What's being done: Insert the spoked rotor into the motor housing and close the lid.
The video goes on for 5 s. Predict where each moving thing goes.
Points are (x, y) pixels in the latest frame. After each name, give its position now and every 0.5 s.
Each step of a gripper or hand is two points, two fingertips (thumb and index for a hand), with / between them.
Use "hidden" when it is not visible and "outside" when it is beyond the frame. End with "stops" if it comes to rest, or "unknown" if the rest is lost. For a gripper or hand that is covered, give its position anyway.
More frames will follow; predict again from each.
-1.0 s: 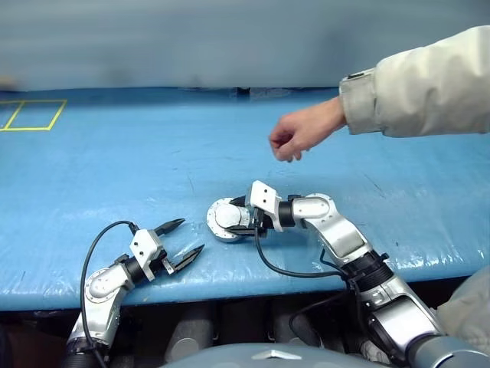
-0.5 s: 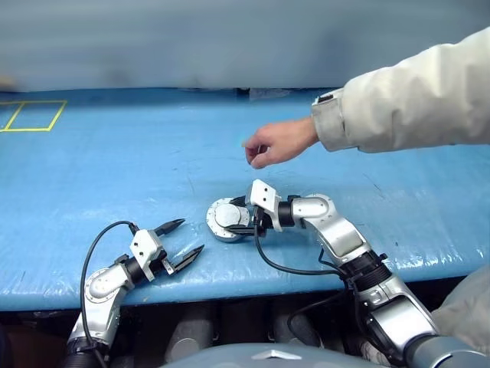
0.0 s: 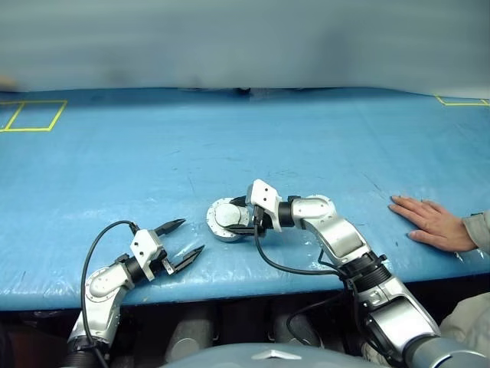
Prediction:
left gripper: (186, 219)/(205, 245) (186, 219)/(205, 245) (191, 216)/(207, 235) (206, 219)/(209, 223) (210, 217)/(211, 219) stops
right gripper: (229, 202)/(224, 228) (229, 202)/(224, 228) (229, 202)/(224, 228) (229, 202)/(224, 228) (230, 201)/(224, 228) (234, 196)/(224, 226) (241, 194)/(227, 218) (253, 204)/(237, 212) (249, 213)/(245, 209) (249, 218)/(244, 211) (248, 222)/(244, 215)
human hand on the right: (408, 235)/(388, 206) (406, 235)/(389, 206) (407, 235)/(390, 207) (407, 235)/(391, 206) (407, 235)/(392, 207) (411, 238)/(394, 208) (415, 241)/(398, 211) stops

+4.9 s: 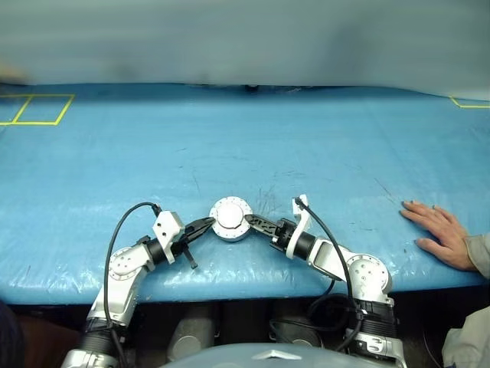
round silver motor housing: (231, 219) (227, 217) (237, 192) (228, 179) (214, 186) (211, 184) (200, 174) (193, 160) stops
left gripper: (214, 218)/(215, 220) (208, 211)/(210, 213) (197, 199)/(205, 202) (209, 186)/(209, 192) (221, 177)/(217, 191) (219, 173)/(215, 188) (205, 161)/(203, 176) (195, 146)/(193, 160) (188, 140)/(183, 155) (160, 154)/(139, 166) (192, 173)/(218, 195)
right gripper: (248, 222)/(244, 216) (247, 221)/(242, 212) (256, 199)/(255, 190) (250, 186)/(247, 177) (237, 192)/(234, 183) (237, 189)/(233, 180) (248, 186)/(243, 175) (253, 187)/(247, 175) (253, 190)/(247, 178) (256, 186)/(244, 182) (299, 173)/(276, 185)
human hand on the right: (416, 241)/(400, 211) (413, 239)/(397, 209) (410, 235)/(394, 206) (410, 235)/(394, 206) (410, 235)/(395, 206) (410, 235)/(395, 207) (411, 236)/(396, 208) (414, 234)/(398, 209) (430, 221)/(408, 210) outside outside

